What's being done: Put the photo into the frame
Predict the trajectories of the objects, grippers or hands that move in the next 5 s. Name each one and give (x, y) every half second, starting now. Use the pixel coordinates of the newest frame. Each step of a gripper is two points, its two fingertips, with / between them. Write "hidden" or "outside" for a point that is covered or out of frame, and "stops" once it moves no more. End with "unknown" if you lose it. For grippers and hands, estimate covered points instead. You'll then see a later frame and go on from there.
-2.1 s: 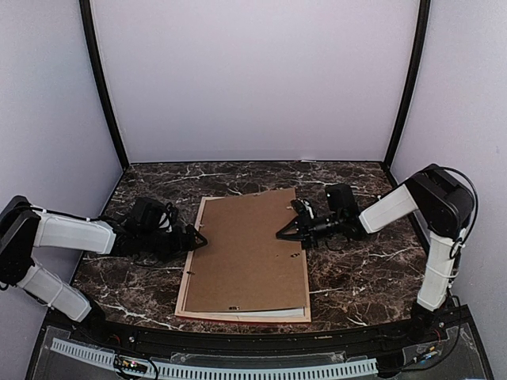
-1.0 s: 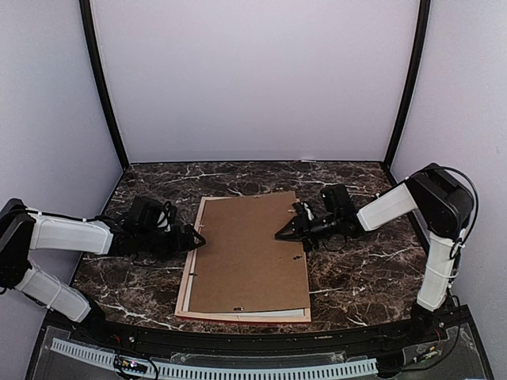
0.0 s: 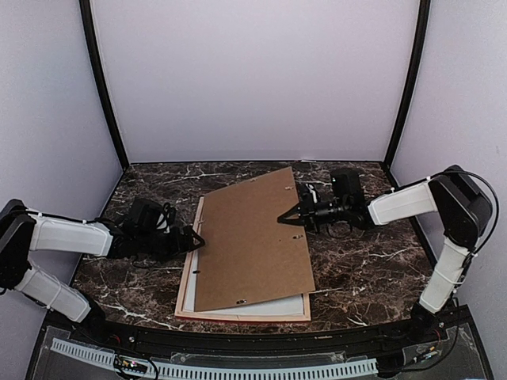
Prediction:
brown backing board: (252, 242) (260, 241) (269, 239) (267, 237) (265, 241) (264, 245) (263, 247) (263, 248) (262, 249) stops
wooden picture frame: (245, 257) (255, 258) (265, 259) (266, 259) (266, 259) (266, 259) (265, 259) (264, 259) (263, 259) stops
white photo sheet: (245, 258) (255, 259) (265, 260) (266, 260) (266, 260) (266, 260) (265, 260) (264, 260) (263, 260) stops
robot's left gripper: (183, 252)/(204, 242) (192, 256)/(210, 245) (203, 254)/(219, 243) (195, 249)/(214, 238) (194, 247)/(214, 236) (192, 247)/(213, 237) (191, 248)/(212, 238) (192, 247)/(212, 238) (193, 243)/(214, 234) (193, 243)/(214, 234) (196, 249)/(217, 240)
robot's right gripper: (279, 220)/(280, 221) (290, 212)/(291, 213) (298, 216)/(298, 217) (296, 214)/(297, 215) (293, 222)/(294, 223) (293, 224)/(293, 225) (291, 226)/(292, 227) (290, 228)/(293, 233) (290, 231)/(291, 232) stops

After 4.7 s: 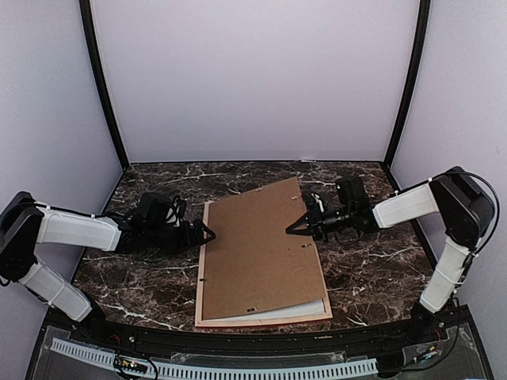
robot's left gripper: (194, 245)/(215, 236) (197, 250)/(218, 241) (199, 252)/(220, 244) (199, 252)/(220, 244) (195, 245)/(217, 237) (190, 221)/(213, 214) (190, 223)/(213, 217) (191, 229)/(214, 223) (201, 232)/(224, 226) (215, 245)/(238, 239) (215, 248)/(237, 242)
robot's right gripper: (287, 232)/(288, 233) (288, 233)/(288, 233) (288, 234)/(288, 235) (287, 234)/(288, 235) (287, 237)/(290, 242) (287, 239)/(290, 243) (286, 236)/(286, 237) (285, 235)/(286, 236) (284, 237)/(288, 242) (284, 238)/(289, 245) (284, 240)/(290, 248)

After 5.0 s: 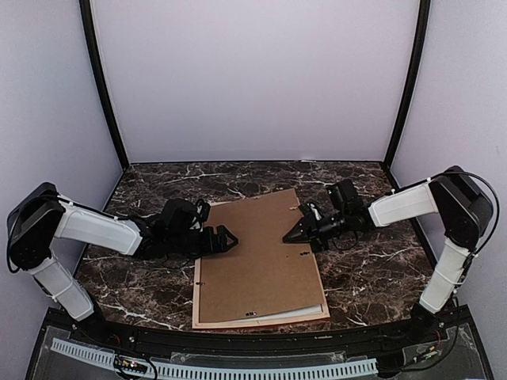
robot's left gripper: (215, 248)/(237, 242) (214, 249)/(236, 242) (213, 249)/(235, 242) (212, 250)/(234, 243) (211, 250)/(233, 243) (210, 251)/(232, 244) (209, 251)/(232, 245) (199, 247)/(224, 241) (179, 233)/(205, 228) (194, 223)/(220, 223) (203, 225)/(228, 228)
robot's right gripper: (284, 240)/(290, 248) (283, 239)/(291, 248) (284, 240)/(294, 249) (286, 242)/(298, 250) (289, 245)/(302, 252) (293, 245)/(307, 251) (298, 241)/(313, 245) (304, 238)/(318, 239) (304, 241)/(315, 242) (306, 242)/(312, 242) (306, 243)/(311, 243)

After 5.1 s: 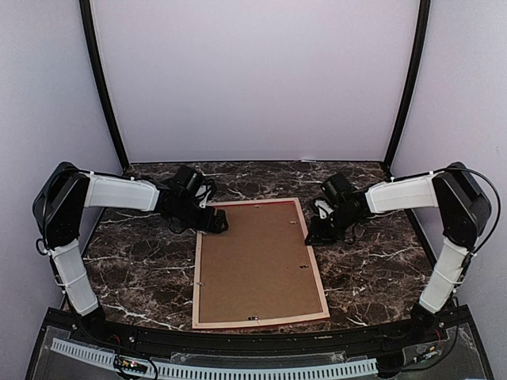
robot's left gripper: (203, 226)/(228, 228) (204, 232)/(227, 233) (201, 237)/(224, 238) (198, 236)/(221, 236) (192, 234)/(216, 237) (193, 236)/(217, 241) (195, 234)/(219, 239) (199, 233)/(223, 237) (199, 245)/(224, 249) (193, 294)/(221, 303) (190, 296)/(220, 307)

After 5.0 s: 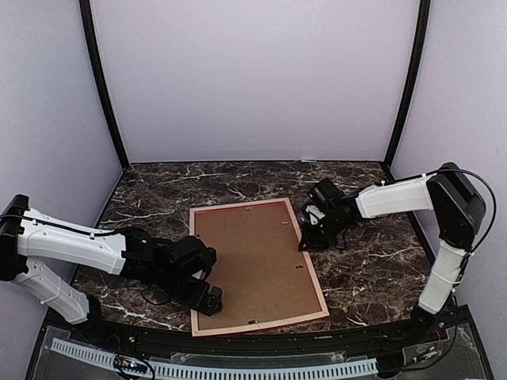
robot's left gripper: (190, 296)/(220, 307) (191, 294)/(222, 305) (195, 294)/(225, 306) (198, 293)/(228, 304) (196, 292)/(227, 304) (196, 288)/(226, 298) (200, 285)/(230, 297) (199, 270)/(229, 279) (181, 270)/(211, 279) (186, 282)/(208, 288) (190, 283)/(205, 286)

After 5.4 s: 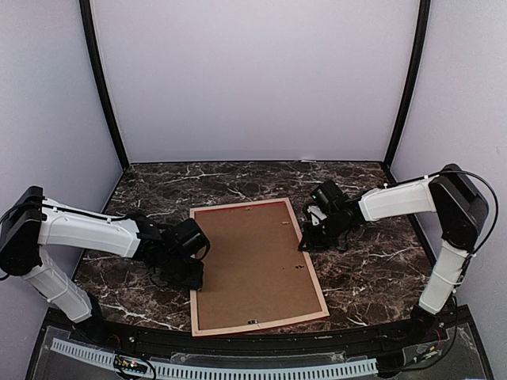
robot's left gripper: (191, 284)/(202, 286) (191, 287)/(199, 288) (187, 284)/(206, 286) (181, 252)/(203, 252) (195, 227)/(215, 226) (193, 225)/(211, 225) (190, 230)/(206, 230) (194, 230)/(205, 230) (194, 232)/(208, 231) (194, 230)/(205, 229) (193, 231)/(203, 231)

